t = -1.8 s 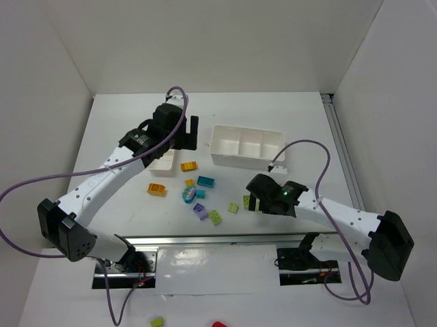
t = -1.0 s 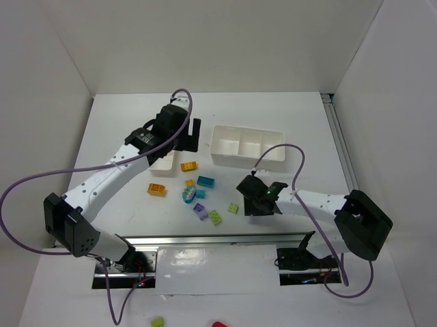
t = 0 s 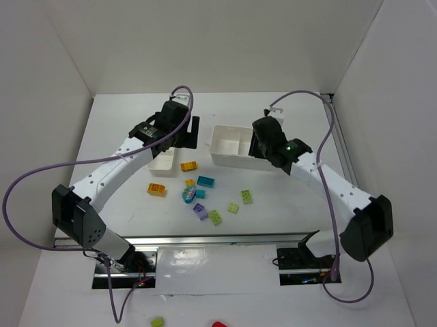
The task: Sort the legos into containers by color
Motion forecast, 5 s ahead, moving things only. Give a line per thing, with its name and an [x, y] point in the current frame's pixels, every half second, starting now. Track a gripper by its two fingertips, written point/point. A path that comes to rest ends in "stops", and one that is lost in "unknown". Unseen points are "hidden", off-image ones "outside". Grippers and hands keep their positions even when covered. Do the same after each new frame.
long lime green brick: [247, 196] [247, 196] [247, 196] [247, 196] hidden [246, 149] [246, 149] [246, 149] hidden [246, 149] [245, 149]
small lime green brick: [234, 208] [234, 208] [234, 208] [234, 208] [234, 208] [234, 208] [234, 208] hidden hidden hidden [252, 149]
robot's left gripper: [170, 137]/[193, 140] [167, 142]/[191, 145] [166, 144]/[189, 146] [167, 145]/[190, 147] [168, 147]/[191, 149] [167, 149]/[190, 151] stops
robot's right gripper: [252, 148]/[261, 150] [243, 138]/[261, 139] [238, 192]/[257, 191] [241, 197]/[249, 195] [251, 140]/[259, 141] [241, 149]/[256, 149] [223, 206]/[242, 201] [229, 210]/[240, 208] [234, 175]/[243, 174] [243, 141]/[258, 141] [216, 202]/[234, 191]

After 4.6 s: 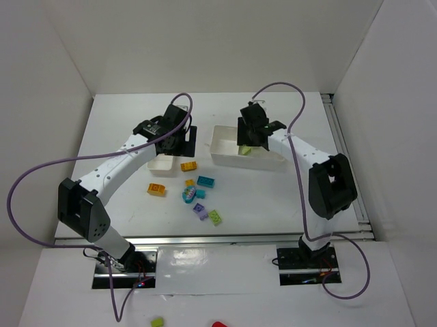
long lime green brick: [215, 217] [215, 217] hidden hidden [246, 148] hidden [245, 146] [245, 146] [245, 146] [245, 146] hidden
robot's left gripper: [167, 151]/[190, 153] [165, 150]/[188, 153] [164, 151]/[187, 153] [163, 151]/[186, 153] [161, 155]/[184, 157] [154, 153]/[178, 153] [149, 150]/[173, 147] [150, 150]/[173, 148] [151, 151]/[175, 149] [155, 153]/[178, 152] [155, 153]/[178, 152]
robot's right gripper: [242, 142]/[257, 142] [215, 210]/[232, 199] [213, 222]/[222, 214] [230, 173]/[238, 171] [241, 138]/[256, 139] [223, 157]/[240, 153] [210, 195]/[224, 185] [204, 183]/[218, 173] [208, 170]/[215, 166] [268, 141]/[276, 142] [263, 141]/[277, 143]

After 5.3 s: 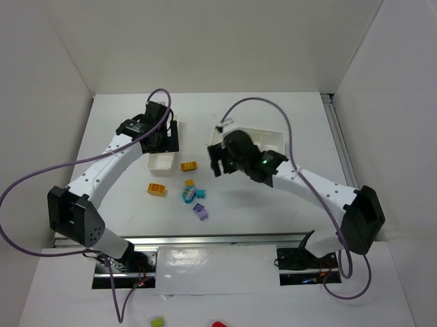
small teal brick: [200, 194] hidden hidden hidden hidden hidden [266, 146] stops
purple brick: [199, 208] [203, 214] [209, 223] [209, 223] [209, 223] [209, 223] [209, 223] [209, 223] hidden hidden hidden
light purple brick: [203, 215] [196, 213] [184, 211] stops
robot's left gripper: [150, 150]/[173, 149] [144, 149]/[167, 146] [144, 149]/[167, 146] [146, 150]/[170, 148] [170, 165]/[192, 168] [172, 170]/[194, 174] [152, 144]/[176, 143] [146, 143]/[170, 140] [146, 149]/[170, 147] [142, 144]/[166, 139] [123, 133]/[147, 124]
robot's right gripper: [213, 166]/[230, 158] [200, 203]/[213, 192] [197, 196]/[205, 191] [231, 154]/[239, 153] [273, 145]/[281, 146] [261, 142]/[277, 143] [200, 194]/[216, 184] [200, 226]/[214, 212] [204, 229]/[215, 220] [203, 212]/[212, 206] [167, 152]/[177, 147]

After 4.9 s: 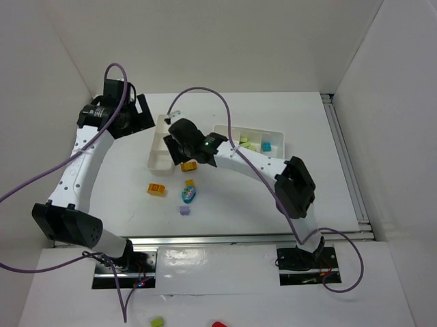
tall orange brick: [156, 189] [156, 189] [156, 189] [156, 189] [156, 189] [165, 183] hidden [226, 144] stops
robot's left gripper: [127, 132]/[151, 124] [108, 133]/[130, 120] [112, 144]/[134, 131] [111, 159]/[132, 145] [108, 157]/[128, 142] [108, 156]/[128, 141] [144, 155]/[165, 149] [165, 162]/[185, 161] [180, 171]/[199, 177] [180, 162]/[198, 167] [183, 165]/[200, 169]
robot's right gripper: [174, 158]/[184, 153] [161, 156]/[171, 150] [170, 161]/[185, 153] [161, 193]/[173, 179] [155, 195]/[164, 182] [165, 186]/[170, 179] [220, 127]/[227, 126] [219, 138]/[236, 135] [246, 119]/[266, 120] [259, 121]/[279, 123] [258, 124]/[278, 126]

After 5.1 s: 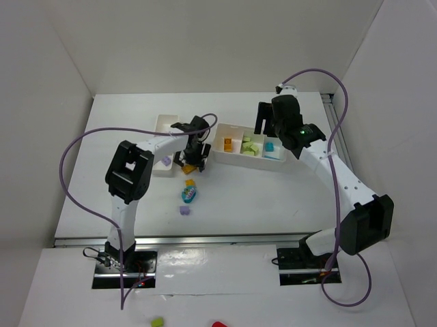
long orange brick: [189, 168] [203, 152] [218, 135] [223, 146] [228, 144] stops
small orange brick: [190, 183] [190, 183] [190, 183] [190, 183] [190, 183] [190, 182] [193, 179] [213, 147] [232, 139] [236, 141] [236, 141]
robot's left gripper: [183, 167]/[200, 171] [189, 160]/[195, 162] [215, 130]/[221, 132] [214, 137]/[230, 140] [179, 173]/[201, 170] [183, 181]/[197, 177] [187, 181]/[194, 179] [212, 132]/[220, 130] [219, 129]/[238, 128] [179, 190]/[201, 192] [178, 209]/[194, 210]
robot's right gripper: [258, 125]/[278, 127] [258, 125]/[278, 127] [256, 126]/[276, 127] [259, 125]/[279, 127] [257, 128]/[277, 130] [256, 129]/[276, 131] [256, 129]/[276, 131] [262, 127]/[283, 130] [271, 129]/[293, 132] [266, 136]/[287, 139] [261, 136]/[282, 139]

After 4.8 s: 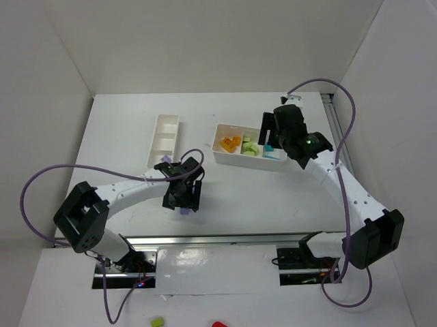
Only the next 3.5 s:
oval teal printed brick: hidden hidden [188, 194] [188, 194] hidden hidden hidden [273, 153]
light purple brick: [184, 211] [180, 203] [165, 177] [158, 162] [159, 164] stops
robot's left gripper: [174, 208]/[194, 210] [182, 209]/[190, 210] [160, 170]/[169, 168] [151, 164]/[159, 162] [146, 150]/[166, 143] [140, 132]/[162, 125] [135, 132]/[158, 125] [131, 132]/[153, 125]
robot's right gripper: [262, 136]/[283, 139] [261, 137]/[281, 139] [226, 163]/[245, 159] [193, 196]/[210, 184] [183, 201]/[197, 187] [186, 195]/[197, 185] [251, 127]/[267, 128] [265, 138]/[285, 142]

